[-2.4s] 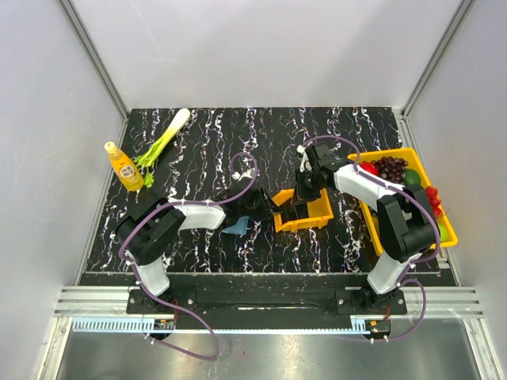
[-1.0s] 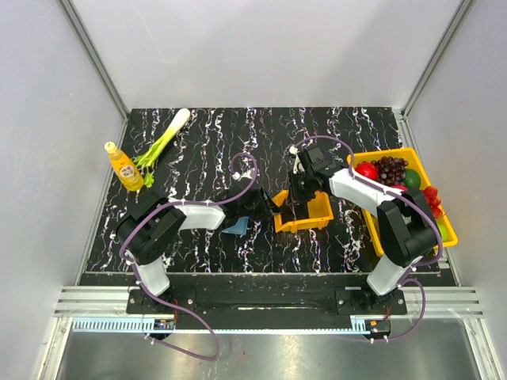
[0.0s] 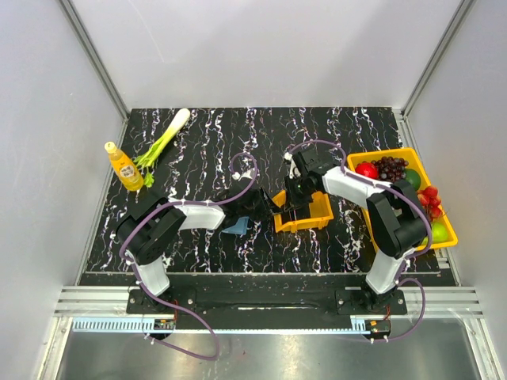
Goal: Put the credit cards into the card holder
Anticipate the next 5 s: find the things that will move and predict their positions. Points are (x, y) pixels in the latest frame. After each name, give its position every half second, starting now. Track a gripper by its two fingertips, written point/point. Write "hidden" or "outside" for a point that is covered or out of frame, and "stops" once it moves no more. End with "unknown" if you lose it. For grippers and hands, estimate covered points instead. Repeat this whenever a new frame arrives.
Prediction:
blue card holder: (236, 222) (236, 222) (236, 222) (236, 222) (236, 221) (235, 222) (235, 222) (234, 221) (234, 219) (241, 218) (222, 230)
black credit card: (295, 211) (295, 209) (297, 202) (295, 195) (287, 192) (283, 196) (284, 200) (284, 202) (283, 203) (279, 201) (265, 199)
left gripper: (281, 209)/(275, 213) (281, 209)/(275, 213) (280, 206)/(273, 211) (272, 200)/(265, 208) (257, 203)/(251, 212) (254, 219)/(245, 226) (255, 222)/(245, 228) (254, 222)/(244, 228) (253, 219)/(243, 226) (250, 208)/(239, 223) (227, 220)/(222, 235)
right gripper: (287, 210)/(294, 211) (290, 204)/(296, 205) (295, 195)/(299, 196) (293, 188)/(297, 190) (286, 187)/(289, 190) (283, 190)/(286, 193) (283, 193)/(287, 196) (284, 195)/(287, 197) (283, 195)/(286, 198) (278, 195)/(282, 198) (264, 199)/(266, 203)

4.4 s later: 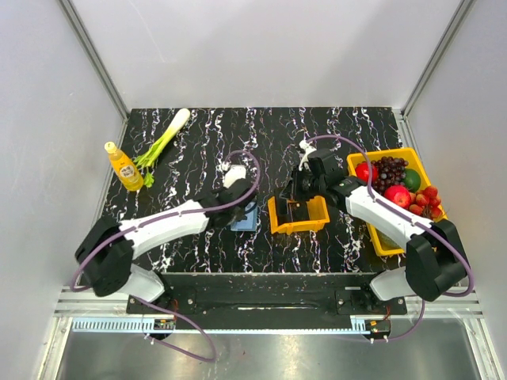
blue card holder: (244, 217) (223, 229) (236, 226) (253, 222) (252, 225) stops
black credit card: (281, 202) (267, 199) (263, 204) (263, 212) (263, 217) (264, 222) (259, 225) stops
left gripper: (253, 207)/(242, 221) (229, 220)/(223, 235) (234, 221)/(229, 232) (241, 223)/(237, 229) (238, 227)/(235, 233) (236, 230)/(233, 237) (236, 231)/(234, 237) (238, 230)/(235, 237) (242, 227)/(237, 236) (242, 230)/(236, 238) (240, 232)/(236, 238)
right gripper: (280, 195)/(284, 198) (265, 198)/(268, 202) (263, 200)/(265, 203) (262, 202)/(265, 205) (263, 207)/(266, 210) (263, 212)/(266, 215) (259, 217)/(262, 220) stops

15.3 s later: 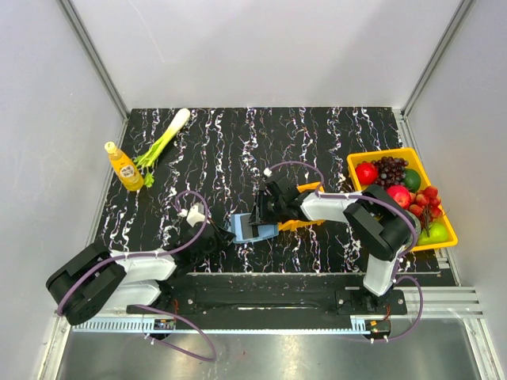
blue card holder: (253, 227) (251, 227) (250, 228) (251, 229) (250, 229) (246, 228) (242, 227) stops
black credit card: (250, 226) (246, 226) (245, 227) (245, 228) (242, 229) (238, 228) (234, 228) stops
left gripper: (234, 234)/(231, 239) (234, 234)/(231, 239) (233, 236)/(229, 241) (232, 236)/(229, 241) (231, 237)/(227, 241) (227, 236)/(224, 241) stops
right gripper: (250, 222)/(255, 225) (245, 221)/(252, 224) (243, 221)/(250, 224) (245, 225)/(253, 228) (247, 223)/(254, 226) (251, 212)/(258, 216) (254, 202)/(262, 205) (278, 200)/(285, 203) (288, 203)/(296, 206) (286, 204)/(294, 207) (282, 205)/(291, 208)

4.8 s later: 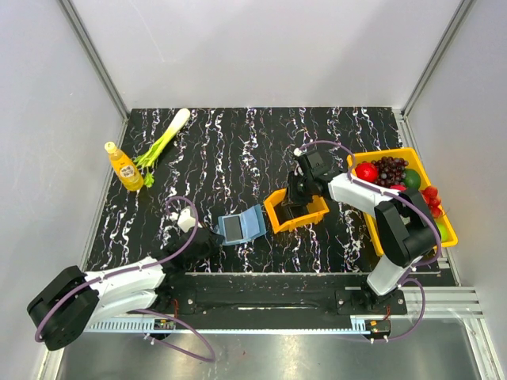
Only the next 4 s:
black credit card: (288, 212) (287, 212) (287, 212) (285, 213) (283, 213) (281, 211) (264, 215) (243, 218) (235, 220)
right gripper: (283, 204)/(292, 207) (281, 205)/(290, 208) (279, 206)/(289, 209) (278, 209)/(287, 211) (278, 210)/(284, 211) (278, 206)/(283, 207) (264, 207)/(268, 209) (245, 209)/(249, 212) (238, 211)/(241, 214)

